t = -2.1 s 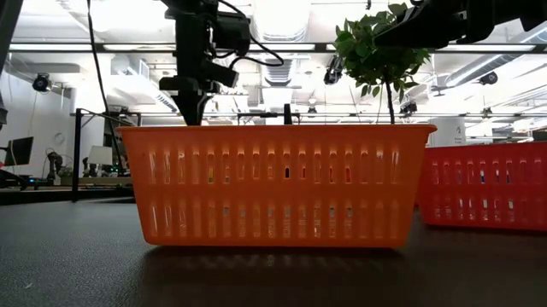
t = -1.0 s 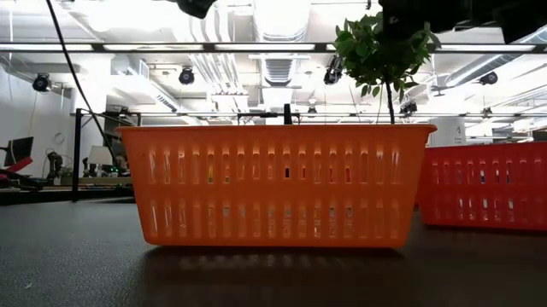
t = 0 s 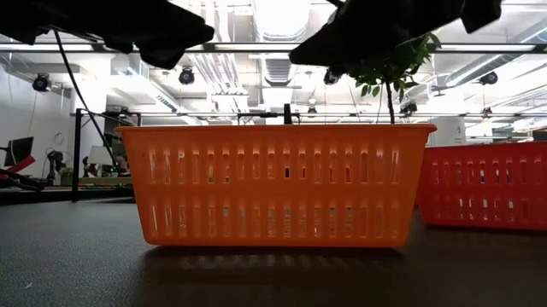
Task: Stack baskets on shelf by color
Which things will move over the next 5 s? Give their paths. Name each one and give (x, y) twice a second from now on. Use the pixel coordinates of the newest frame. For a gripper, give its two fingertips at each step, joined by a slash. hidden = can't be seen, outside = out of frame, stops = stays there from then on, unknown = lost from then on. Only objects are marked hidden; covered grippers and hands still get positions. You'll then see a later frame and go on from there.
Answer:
left gripper: (214, 32)/(210, 36) (216, 31)/(211, 27) (218, 29)/(212, 19) (218, 24)/(213, 16) (215, 17)/(212, 16) (214, 11)/(212, 16) outside outside outside outside outside
right gripper: (289, 56)/(292, 61) (278, 56)/(282, 61) (267, 56)/(271, 61) (276, 71)/(280, 75) (299, 96)/(303, 98) (319, 119)/(324, 121) (329, 140)/(336, 141) (339, 161)/(349, 161) (309, 137)/(318, 138) (252, 85)/(259, 87) (195, 32)/(200, 35)

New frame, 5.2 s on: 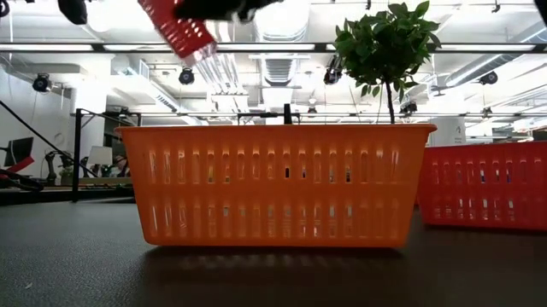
red slotted plastic basket: (177, 21) (147, 58) (132, 87) (139, 102) (144, 115) (139, 117) (132, 128) (117, 161) stops
right gripper: (173, 11)/(177, 14) (141, 56)/(148, 45) (124, 88)/(128, 67) (129, 103)/(123, 77) (132, 114)/(120, 83) (128, 112)/(128, 78) (129, 115)/(132, 81) (138, 112)/(143, 85) (184, 92)/(190, 94) (243, 79)/(247, 81) (278, 50)/(281, 53)

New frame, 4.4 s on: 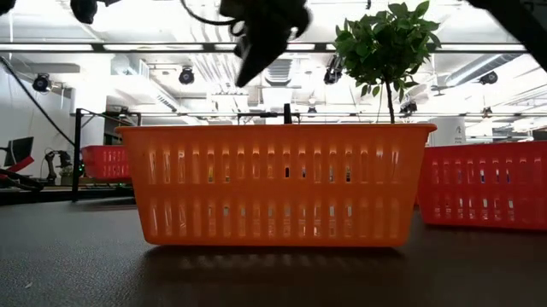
red slotted plastic basket: (118, 162) (118, 162) (118, 162) (118, 162) (118, 162) (119, 161) (125, 160) (129, 161) stops
left gripper: outside (214, 20)/(211, 21) (173, 85)/(175, 85) (142, 137)/(146, 136) (136, 153)/(141, 153) (140, 155)/(145, 155) (150, 156)/(154, 156) (157, 127)/(161, 127) (135, 129)/(138, 127) (113, 156)/(117, 154) (119, 149)/(124, 148)
right gripper: (236, 84)/(240, 86) (271, 56)/(274, 59) (295, 32)/(298, 36) (299, 43)/(302, 47) (300, 52)/(303, 56) stops

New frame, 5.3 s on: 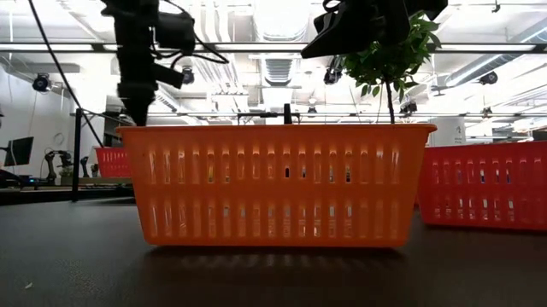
left gripper: (140, 135)/(144, 134) (140, 151)/(146, 150) (140, 148)/(146, 148) (144, 142)/(149, 141) (154, 143)/(159, 142) (167, 145)/(172, 144) (168, 144)/(173, 143) (162, 142)/(167, 141) (157, 142)/(161, 141) (177, 144)/(182, 143) (199, 146)/(204, 144)

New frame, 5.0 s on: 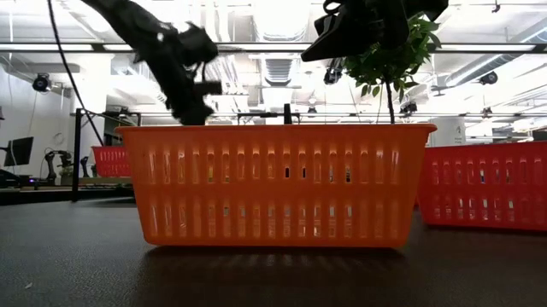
left gripper: (199, 146)/(204, 144) (186, 153)/(191, 151) (188, 151)/(194, 150) (192, 147)/(198, 146) (199, 139)/(204, 137) (225, 62)/(226, 63) (246, 14)/(244, 19) (256, 15)/(254, 23) (258, 26)/(256, 34) (256, 39)/(252, 47) (256, 39)/(252, 47)
right gripper: (300, 56)/(303, 61) (300, 56)/(303, 61) (300, 56)/(303, 61) (300, 56)/(303, 61) (300, 56)/(303, 61) (299, 56)/(303, 60) (299, 56)/(302, 61) (300, 62)/(303, 66) (302, 61)/(306, 66) (302, 44)/(305, 49) (297, 32)/(300, 37)

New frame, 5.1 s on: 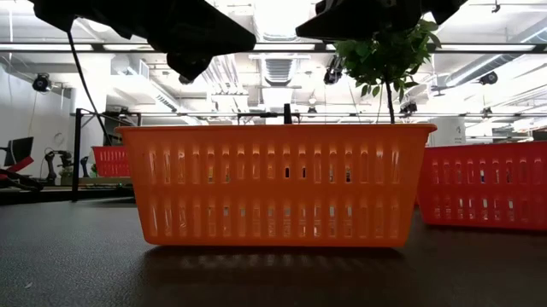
orange slotted plastic basket: (276, 184) (276, 184) (276, 184) (276, 184) (276, 184) (276, 184) (276, 184) (272, 176) (285, 146) (257, 72) (238, 71)
left gripper: (256, 39)/(252, 47) (255, 38)/(251, 45) (227, 40)/(224, 47) (200, 43)/(196, 48) (193, 43)/(190, 48) (194, 41)/(190, 47) (193, 43)/(190, 49) (196, 38)/(193, 43) (193, 18)/(190, 23) outside outside
right gripper: (296, 30)/(299, 35) (294, 27)/(297, 33) (315, 25)/(320, 28) (336, 23)/(342, 23) (296, 34)/(301, 37) (343, 74)/(383, 65) (379, 133)/(430, 133) (363, 148)/(382, 154) (336, 120)/(343, 122) (260, 43)/(265, 46) (227, 47)/(231, 49)

